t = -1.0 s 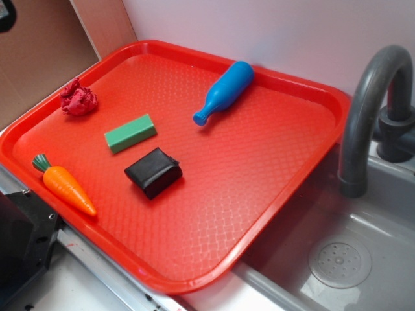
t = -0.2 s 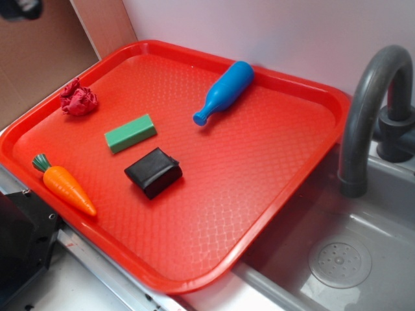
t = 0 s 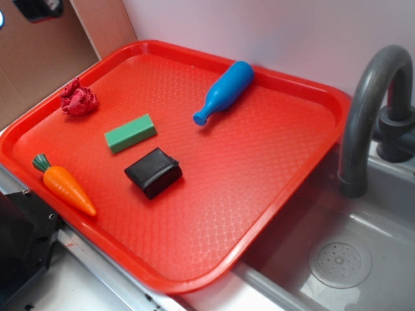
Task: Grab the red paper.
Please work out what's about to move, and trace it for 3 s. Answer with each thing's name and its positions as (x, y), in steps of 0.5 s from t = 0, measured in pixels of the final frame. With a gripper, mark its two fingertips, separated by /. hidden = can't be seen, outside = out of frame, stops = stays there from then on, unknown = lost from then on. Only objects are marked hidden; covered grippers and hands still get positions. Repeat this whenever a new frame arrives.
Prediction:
crumpled red paper: (78, 99) (78, 99) (78, 100) (76, 101) (74, 102) (71, 99) (69, 97)
robot's right gripper: outside/(43, 20) (16, 55)/(65, 41) (40, 76)/(85, 64) (47, 92)/(89, 82) (50, 105)/(90, 95) (56, 105)/(87, 97) (55, 59)/(76, 57)

